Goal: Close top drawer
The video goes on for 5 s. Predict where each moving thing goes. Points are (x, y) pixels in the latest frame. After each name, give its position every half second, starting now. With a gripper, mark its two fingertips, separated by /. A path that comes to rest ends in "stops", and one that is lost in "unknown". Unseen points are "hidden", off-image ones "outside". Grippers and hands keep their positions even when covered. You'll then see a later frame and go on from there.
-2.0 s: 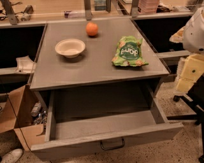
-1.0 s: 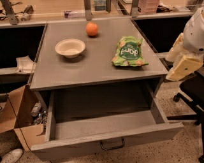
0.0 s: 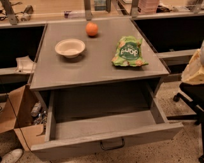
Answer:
robot gripper with yellow fingers: (182, 77)/(183, 81) (183, 85)/(185, 88) (182, 97)/(184, 101) (180, 112)/(181, 116) (178, 121)/(179, 125) (177, 126)/(178, 131) (174, 136)/(175, 140) (172, 141)/(173, 145) (167, 147)/(169, 151) (162, 151)/(164, 154) (160, 150)/(161, 153)

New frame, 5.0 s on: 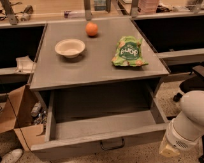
gray drawer with black handle: (105, 120) (104, 119) (103, 116) (103, 116) (103, 114) (102, 111) (101, 108) (101, 107) (100, 106) (99, 103) (99, 103)
robot gripper with yellow fingers: (160, 150)/(161, 153) (146, 143)/(148, 147) (134, 136)/(135, 139) (134, 138)/(136, 141) (132, 133)/(134, 136) (130, 125)/(131, 128) (127, 117)/(128, 120) (124, 115)/(126, 118) (122, 112)/(124, 115) (118, 107)/(120, 110) (122, 109)/(123, 112)

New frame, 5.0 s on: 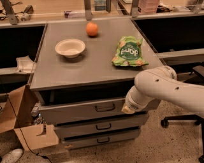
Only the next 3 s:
robot gripper with yellow fingers: (122, 109)/(123, 112) (121, 108)/(122, 111) (117, 106)/(119, 108) (114, 103)/(116, 106) (113, 102)/(114, 104) (115, 102)/(116, 105) (121, 104)/(122, 107)

